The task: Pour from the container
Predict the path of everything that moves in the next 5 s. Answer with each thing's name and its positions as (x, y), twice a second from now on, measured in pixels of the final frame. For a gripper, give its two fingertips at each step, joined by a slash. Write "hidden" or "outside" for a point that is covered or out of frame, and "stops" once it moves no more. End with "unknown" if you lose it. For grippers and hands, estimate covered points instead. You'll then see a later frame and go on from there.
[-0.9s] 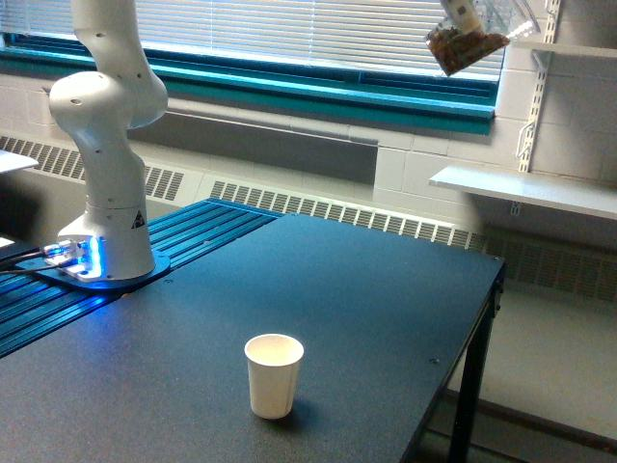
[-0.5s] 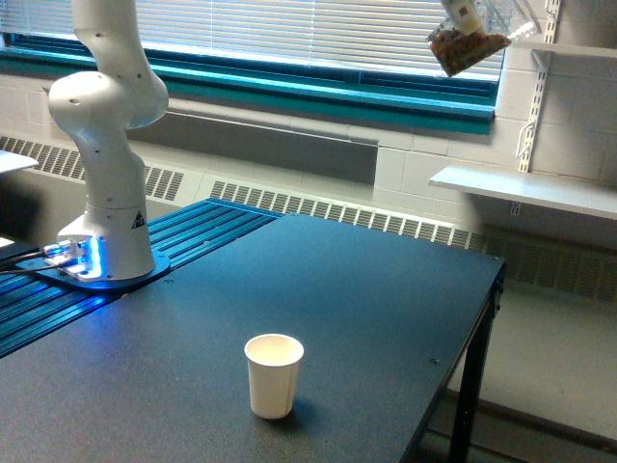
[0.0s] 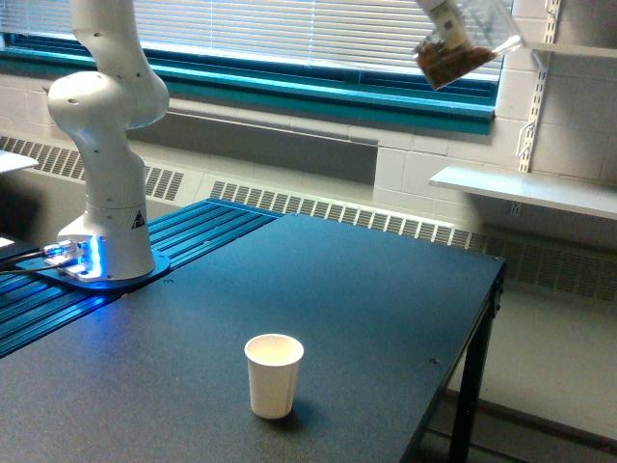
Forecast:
clear plastic cup: (469, 41) (417, 72) (366, 104) (315, 140) (276, 175) (256, 204) (247, 229) (242, 250) (236, 270) (232, 284) (234, 288)
brown almonds: (450, 61) (399, 92) (347, 124) (296, 158) (257, 188) (239, 215) (233, 237) (228, 257) (224, 277) (220, 288) (223, 292)
gripper: (462, 45)/(463, 46) (407, 70)/(409, 71) (351, 108)/(354, 108) (307, 151)/(310, 151) (266, 182)/(270, 181) (248, 212)/(252, 212) (238, 236)/(242, 235) (231, 257)/(235, 256) (228, 272)/(232, 271) (224, 282)/(228, 280) (225, 285)/(229, 283)

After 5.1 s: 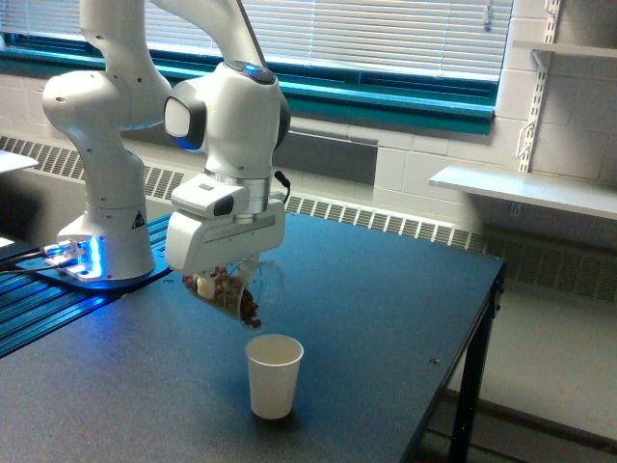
clear plastic cup: (234, 288) (238, 294) (244, 298) (247, 297) (246, 297) (244, 296) (241, 294) (239, 292) (240, 289) (242, 287) (243, 285)
brown almonds: (224, 292) (237, 307) (246, 315) (254, 324) (258, 337) (263, 351) (267, 361) (273, 374) (275, 380) (276, 383) (277, 385)
gripper: (226, 285)/(230, 284) (228, 290)/(232, 289) (233, 294)/(237, 292) (238, 291)/(241, 290) (235, 291)/(239, 290) (234, 290)/(238, 289) (230, 289)/(233, 288) (228, 285)/(232, 284) (230, 285)/(233, 284) (234, 284)/(237, 283) (235, 277)/(238, 275)

